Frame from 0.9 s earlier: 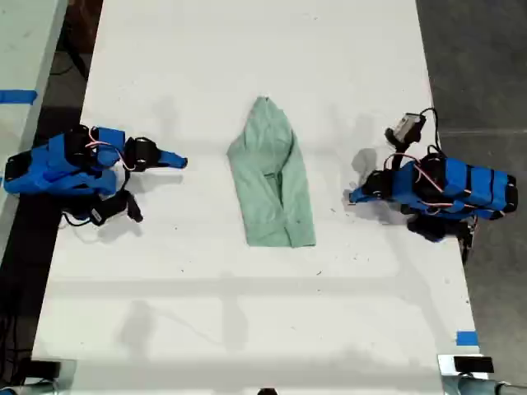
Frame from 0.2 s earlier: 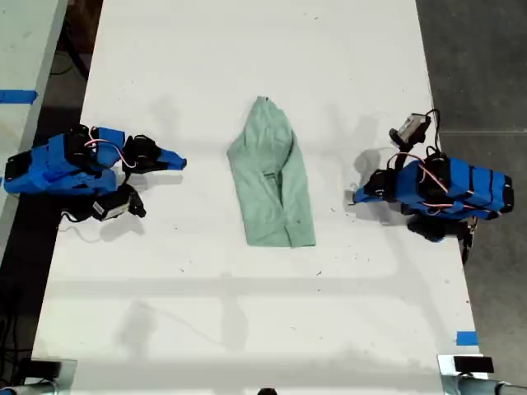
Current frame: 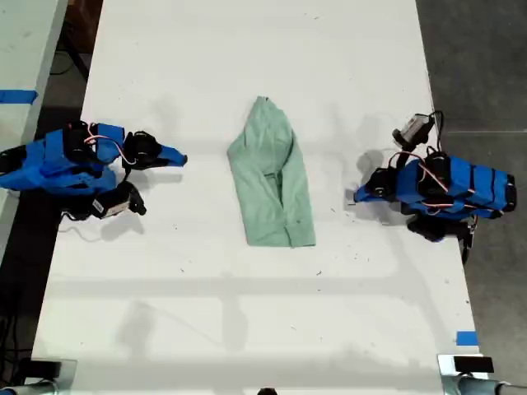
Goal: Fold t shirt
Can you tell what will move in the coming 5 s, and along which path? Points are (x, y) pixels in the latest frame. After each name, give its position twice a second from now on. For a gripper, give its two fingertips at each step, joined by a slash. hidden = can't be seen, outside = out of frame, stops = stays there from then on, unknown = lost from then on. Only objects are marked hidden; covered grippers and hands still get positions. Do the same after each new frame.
light green t-shirt: (273, 178) (273, 178) (273, 178) (270, 178) (268, 178) (265, 178) (262, 166) (259, 150) (257, 146) stops
robot's left gripper: (188, 160)/(188, 160) (231, 208)/(224, 209) (247, 233)/(234, 233) (259, 232)/(251, 232) (259, 231)/(259, 231) (252, 230)/(252, 230) (251, 224)/(250, 224) (250, 136)/(250, 136) (225, 110)/(214, 117) (209, 116)/(209, 116) (184, 177)/(184, 177)
robot's right gripper: (359, 198)/(359, 198) (335, 211)/(337, 211) (320, 220)/(330, 221) (309, 223)/(319, 223) (305, 225)/(319, 225) (292, 231)/(294, 231) (287, 221)/(289, 221) (272, 137)/(273, 137) (296, 103)/(310, 109) (327, 122)/(329, 123) (346, 186)/(347, 186)

